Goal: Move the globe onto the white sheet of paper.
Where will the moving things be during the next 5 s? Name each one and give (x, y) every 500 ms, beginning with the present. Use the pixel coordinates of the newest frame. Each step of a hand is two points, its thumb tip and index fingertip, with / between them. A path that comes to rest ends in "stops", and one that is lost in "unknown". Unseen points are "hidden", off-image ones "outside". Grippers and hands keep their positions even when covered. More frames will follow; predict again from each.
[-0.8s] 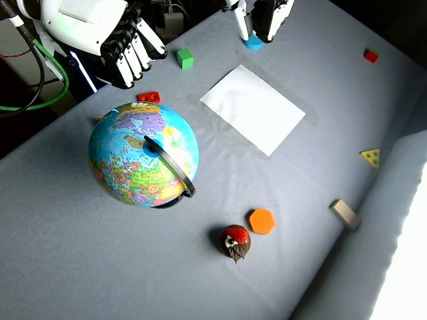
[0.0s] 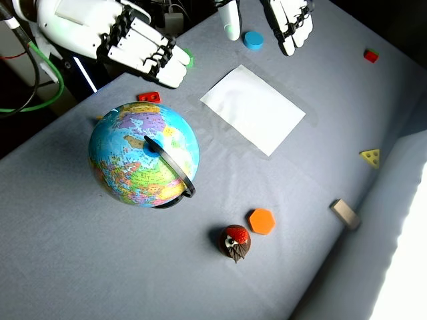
left robot hand: (151, 21)/(188, 59) (121, 4)/(157, 31) (84, 48)/(129, 82) (62, 95)/(107, 132) (70, 140)/(114, 181) (80, 159)/(125, 203) (82, 161)/(127, 208) (85, 163)/(129, 212) (82, 162)/(130, 207) (78, 160)/(130, 200) (73, 159)/(130, 193)
right robot hand: (234, 38)/(289, 54) (220, 35)/(277, 47) (207, 35)/(261, 50) (201, 42)/(247, 63) (197, 56)/(236, 82) (195, 64)/(231, 92) (194, 67)/(229, 97) (194, 70)/(227, 101) (192, 71)/(226, 102) stops

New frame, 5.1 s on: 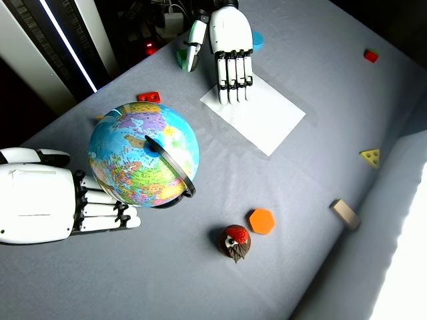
colorful globe on black stand: (144, 155) (144, 155) (150, 154) (183, 140) (216, 125) (245, 111) (256, 97) (268, 83) (269, 79) (268, 77) (266, 75)
left robot hand: (69, 159)/(128, 191) (74, 161)/(137, 185) (85, 161)/(148, 182) (116, 149)/(175, 169) (148, 137)/(202, 155) (176, 126)/(225, 142) (190, 114)/(233, 130) (204, 102)/(241, 117) (190, 96)/(228, 118) (168, 91)/(209, 122) (147, 86)/(191, 125)
right robot hand: (190, 71)/(223, 103) (194, 69)/(228, 102) (193, 67)/(227, 101) (193, 67)/(227, 100) (193, 67)/(227, 100) (193, 67)/(227, 100) (191, 66)/(226, 100) (190, 66)/(226, 100) (187, 64)/(223, 97) (182, 60)/(220, 93) (178, 57)/(218, 89)

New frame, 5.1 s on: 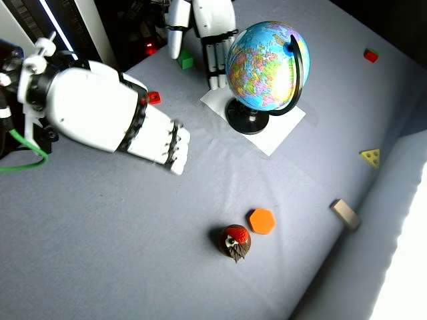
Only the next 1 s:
left robot hand: (147, 91)/(188, 136) (145, 93)/(159, 139) (135, 95)/(152, 122)
right robot hand: (174, 57)/(213, 88) (149, 62)/(184, 93) (161, 63)/(181, 73)

